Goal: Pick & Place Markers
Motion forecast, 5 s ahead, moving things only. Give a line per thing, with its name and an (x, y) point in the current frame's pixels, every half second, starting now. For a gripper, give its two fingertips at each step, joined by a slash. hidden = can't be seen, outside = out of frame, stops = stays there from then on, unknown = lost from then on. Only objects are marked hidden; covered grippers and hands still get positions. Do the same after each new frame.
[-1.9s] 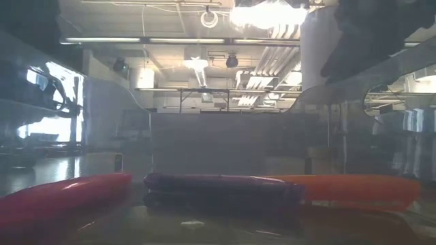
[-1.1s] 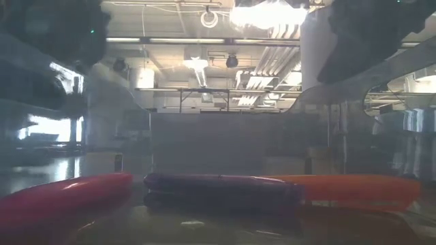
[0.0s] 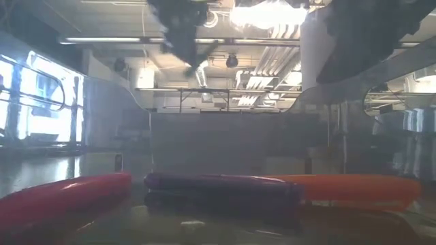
green marker: (202, 58) (216, 100) hidden hidden hidden hidden hidden hidden hidden hidden hidden
left gripper: (192, 67)/(198, 64) (206, 110)/(211, 108) (202, 112)/(209, 112) (196, 63)/(204, 66) (148, 59)/(156, 60) (84, 73)/(93, 73) (52, 69)/(62, 70) (41, 61)/(51, 63) stops
right gripper: (316, 80)/(322, 88) (298, 84)/(303, 91) (296, 86)/(301, 92) (297, 87)/(303, 93) (297, 87)/(302, 92) (295, 83)/(301, 88) (312, 76)/(318, 79) (358, 83)/(368, 83) (400, 105)/(412, 105) outside outside

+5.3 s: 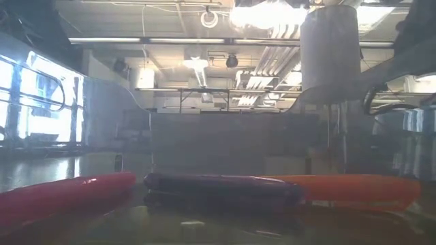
brown marker: hidden hidden hidden hidden hidden hidden hidden hidden hidden (290, 61) (249, 80)
left gripper: (41, 59)/(50, 60) (41, 59)/(50, 60) (41, 59)/(50, 60) (41, 59)/(50, 60) (41, 59)/(50, 60) (41, 59)/(50, 60) (41, 59)/(50, 60) (41, 59)/(50, 60) (42, 59)/(51, 60) (45, 60)/(55, 60) (57, 64)/(67, 61)
right gripper: outside outside outside outside outside outside outside outside (405, 126)/(412, 126) (312, 74)/(318, 76) (248, 80)/(254, 83)

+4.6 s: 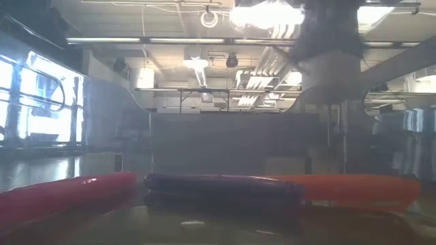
brown marker: (290, 61) (239, 85) (224, 97) (223, 95) (213, 97) hidden hidden hidden hidden hidden hidden
left gripper: (46, 60)/(56, 60) (59, 65)/(69, 61) (57, 65)/(67, 63) (49, 64)/(59, 65) (48, 63)/(58, 65) (50, 63)/(61, 63) (56, 60)/(69, 54) (87, 51)/(102, 38) (136, 65)/(150, 55) (153, 107)/(169, 102) (153, 126)/(167, 127)
right gripper: (289, 61)/(294, 64) (238, 85)/(244, 87) (223, 95)/(228, 97) (221, 94)/(227, 96) (216, 101)/(223, 103) (220, 95)/(228, 97) (243, 83)/(251, 85) (298, 75)/(305, 77) (335, 82)/(342, 85) (338, 84)/(345, 87) (339, 84)/(346, 88)

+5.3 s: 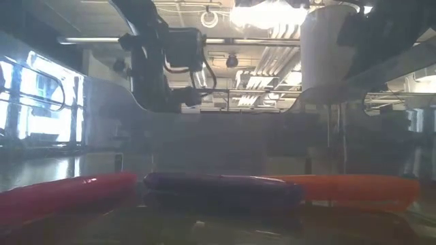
gray bin: (208, 144) (208, 144) (197, 125) (154, 114) (104, 119) (68, 129) (57, 135) (57, 131) (78, 114) (127, 88) (189, 103)
left gripper: (153, 139)/(165, 139) (154, 142)/(159, 142) (142, 121)/(148, 121) (93, 106)/(99, 106) (35, 103)/(40, 103) (1, 105)/(7, 105) outside outside outside (66, 81)/(71, 81) (129, 95)/(135, 95)

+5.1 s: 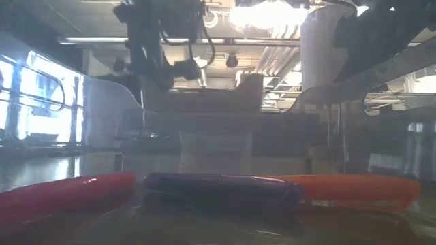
gray bin: (202, 105) (210, 132) (220, 144) stops
left gripper: (142, 98)/(147, 98) (150, 123)/(155, 123) (158, 136)/(163, 136) (157, 125)/(171, 123) (147, 92)/(158, 87) (87, 78)/(95, 79) (88, 84)/(98, 84) (93, 106)/(106, 105) (101, 135)/(115, 133) (109, 150)/(119, 149) (109, 147)/(116, 147)
right gripper: (333, 82)/(340, 86) (334, 82)/(341, 86) (334, 82)/(341, 86) (334, 82)/(341, 86) (332, 82)/(339, 86) (323, 81)/(330, 86) (315, 78)/(322, 84) (308, 85)/(314, 91) (304, 92)/(311, 97) stops

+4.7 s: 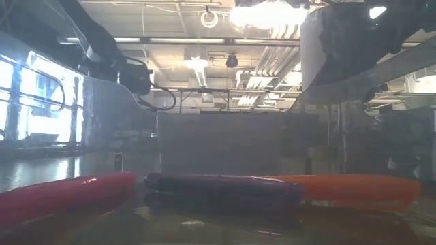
yellow marker: hidden hidden (119, 82) hidden (204, 24) (206, 96) (207, 168) (207, 175) stops
left gripper: (112, 153)/(119, 152) (108, 143)/(114, 143) (111, 97)/(117, 96) outside (203, 37)/(213, 34) (198, 51)/(209, 49) (190, 60)/(203, 59) (178, 36)/(188, 35) (128, 63)/(137, 61) (91, 74)/(100, 67) (84, 75)/(93, 67)
right gripper: (303, 93)/(310, 97) (302, 87)/(309, 92) (304, 83)/(310, 88) (314, 83)/(320, 88) (328, 82)/(335, 87) (332, 82)/(339, 87) (334, 82)/(341, 86) (334, 82)/(341, 86) (334, 81)/(341, 86) (312, 71)/(318, 76) (323, 78)/(330, 82)

